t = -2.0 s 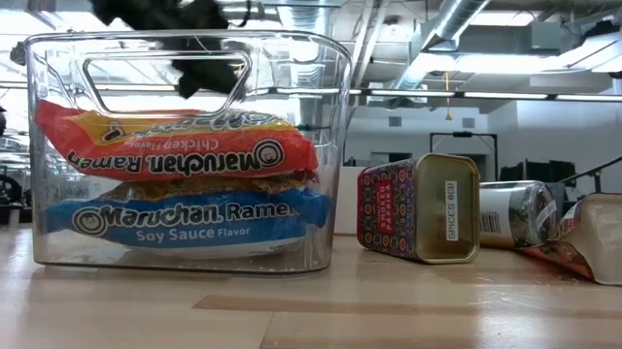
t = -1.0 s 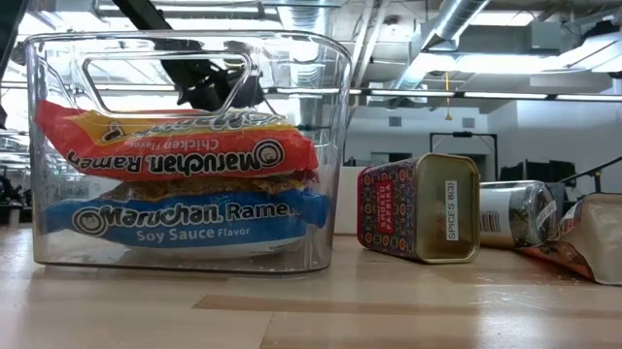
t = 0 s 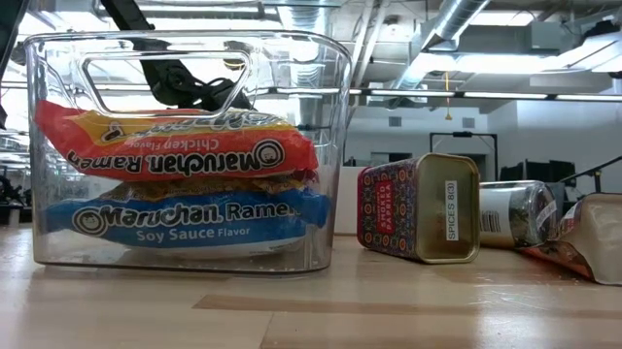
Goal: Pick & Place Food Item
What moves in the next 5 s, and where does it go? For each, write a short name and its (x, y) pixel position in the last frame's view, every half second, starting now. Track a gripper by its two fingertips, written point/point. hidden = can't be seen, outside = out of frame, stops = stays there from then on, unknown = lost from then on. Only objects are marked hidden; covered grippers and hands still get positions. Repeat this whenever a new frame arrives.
robot's left gripper: (253, 202)/(257, 199) (228, 215)/(228, 215) (203, 177)/(203, 177) (233, 156)/(242, 152) (255, 184)/(262, 183) (251, 198)/(258, 198) (251, 198)/(256, 199) (244, 207)/(247, 208) (250, 198)/(250, 198) (261, 150)/(261, 150) (257, 99)/(257, 99)

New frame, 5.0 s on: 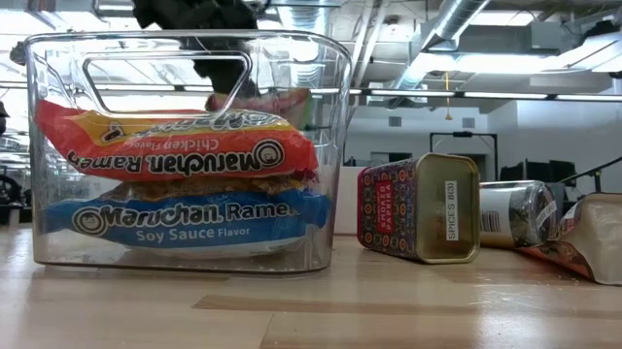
pink lime chili shrimp ramen packet: (259, 118) (230, 67) (201, 34) (222, 49) (201, 70) (184, 77) (181, 81) stops
robot's left gripper: (257, 99)/(257, 99) (234, 55)/(234, 55) (209, 3)/(209, 3) (235, 26)/(235, 26) (227, 56)/(227, 56) (207, 53)/(207, 53) (216, 68)/(213, 65) (236, 28)/outside outside outside (202, 8)/outside

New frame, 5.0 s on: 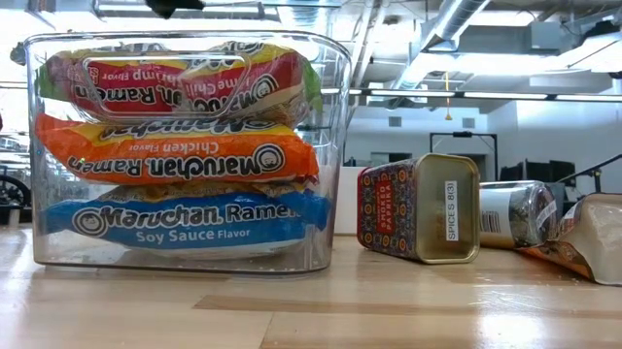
robot's left gripper: (202, 8)/outside (76, 50)/(14, 14) outside outside outside outside outside outside outside outside outside

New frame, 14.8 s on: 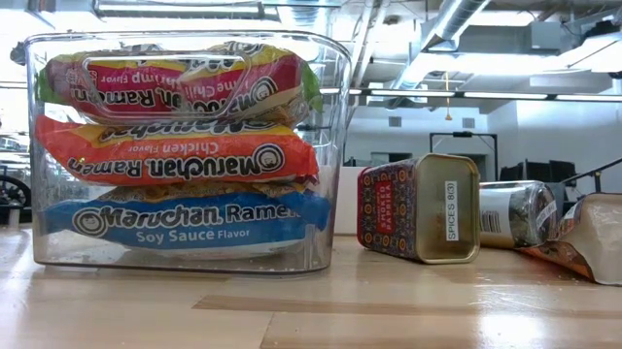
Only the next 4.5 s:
gold spoon with green handle: hidden (272, 2) (265, 4) (271, 5) (301, 19) (335, 78) (345, 122) (348, 149) (356, 162) (358, 175)
robot's left gripper: outside outside outside outside (319, 1)/(319, 0) (355, 74)/(355, 74) (367, 117)/(367, 117) (357, 153)/(357, 153) (361, 170)/(361, 170) (366, 180)/(366, 180)

